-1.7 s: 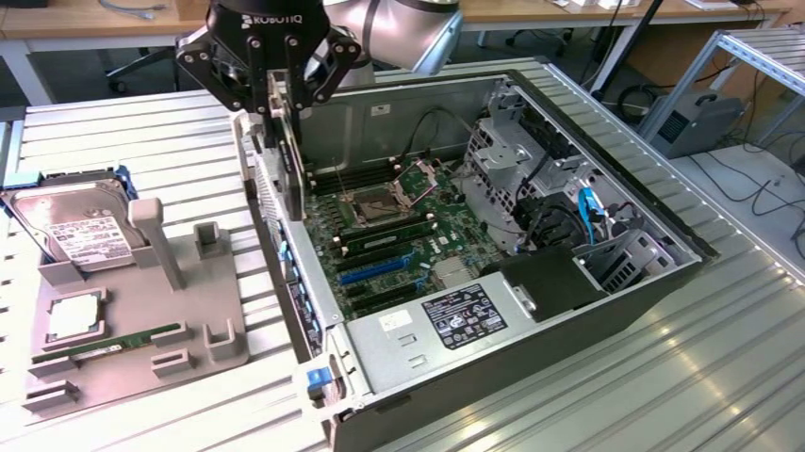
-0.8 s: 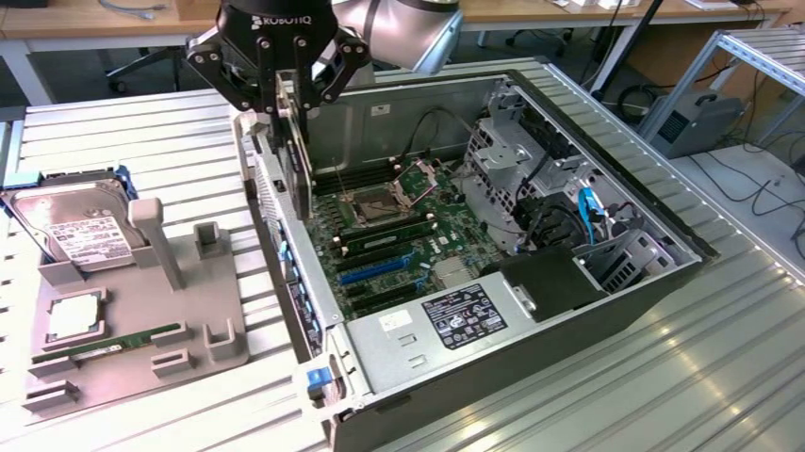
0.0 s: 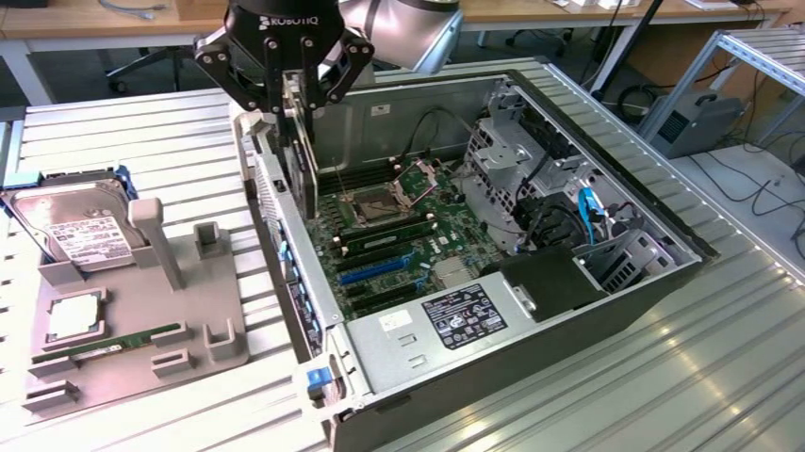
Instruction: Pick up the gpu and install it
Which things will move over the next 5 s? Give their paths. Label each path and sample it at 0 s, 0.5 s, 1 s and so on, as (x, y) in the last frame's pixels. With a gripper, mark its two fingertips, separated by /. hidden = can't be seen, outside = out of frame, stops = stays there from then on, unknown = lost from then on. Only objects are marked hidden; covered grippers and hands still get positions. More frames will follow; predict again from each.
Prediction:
graphics card: (299, 152) (303, 151) (307, 151) (310, 151) (314, 151) (318, 152) (321, 153) (324, 153) (330, 153) stops
gripper: (304, 138)/(285, 140) (307, 138)/(289, 140) (311, 137)/(292, 140) (314, 137)/(296, 139) (318, 137)/(300, 139) (321, 138)/(303, 140) (324, 138)/(306, 141) (327, 139)/(310, 141) (331, 139)/(313, 141) (334, 139)/(317, 141) (339, 139)/(322, 141)

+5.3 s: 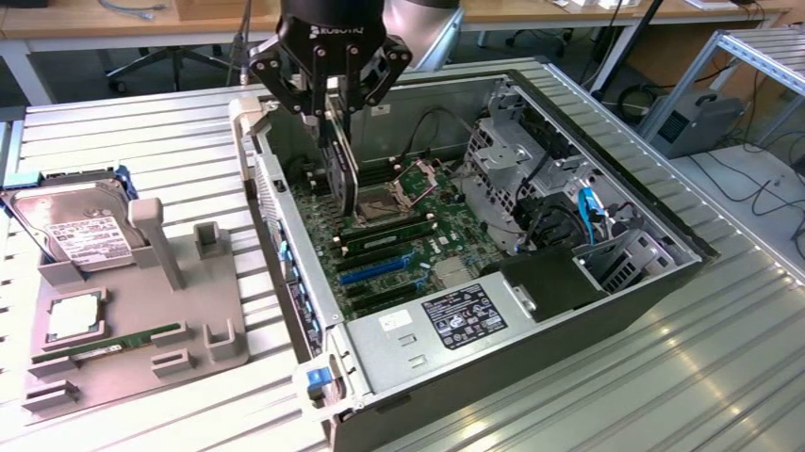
graphics card: (338, 153) (341, 153) (345, 153) (348, 153) (350, 153) (354, 153) (358, 153) (362, 153) (367, 153) (371, 152) (377, 152)
gripper: (341, 139)/(323, 141) (344, 139)/(326, 141) (346, 139)/(329, 141) (349, 139)/(332, 141) (352, 139)/(335, 141) (355, 139)/(338, 142) (358, 139)/(342, 142) (362, 139)/(346, 141) (366, 139)/(350, 141) (371, 139)/(355, 141) (376, 138)/(360, 141)

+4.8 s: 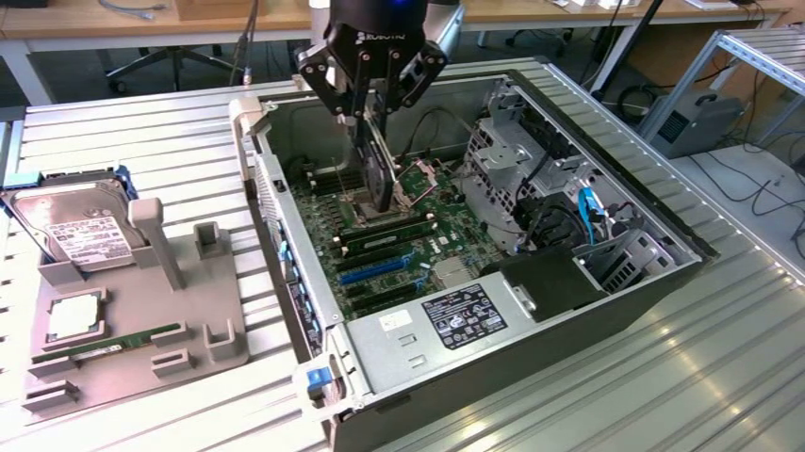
graphics card: (375, 152) (380, 151) (385, 151) (389, 151) (393, 150) (397, 150) (401, 149) (405, 149) (408, 149) stops
gripper: (374, 139)/(358, 141) (380, 138)/(364, 140) (384, 138)/(369, 140) (388, 138)/(372, 140) (393, 138)/(378, 140) (397, 138)/(382, 140) (402, 138)/(387, 140) (405, 138)/(390, 140) (407, 138)/(392, 140) (411, 137)/(396, 139) (415, 137)/(401, 139)

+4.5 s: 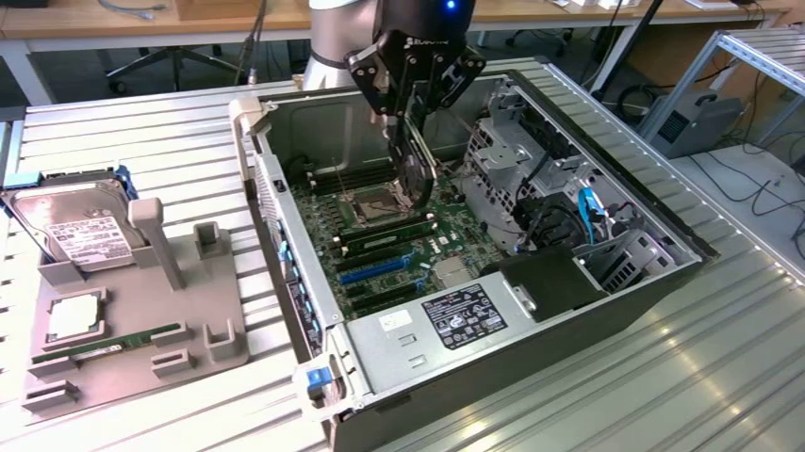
graphics card: (411, 148) (414, 148) (416, 147) (418, 146) (420, 146) (422, 146) (424, 146) (428, 144) stops
gripper: (411, 137)/(396, 139) (415, 137)/(401, 139) (418, 137)/(403, 139) (420, 137)/(405, 139) (422, 137)/(408, 139) (424, 137)/(410, 139) (427, 137)/(412, 139) (429, 137)/(415, 139) (432, 137)/(418, 139) stops

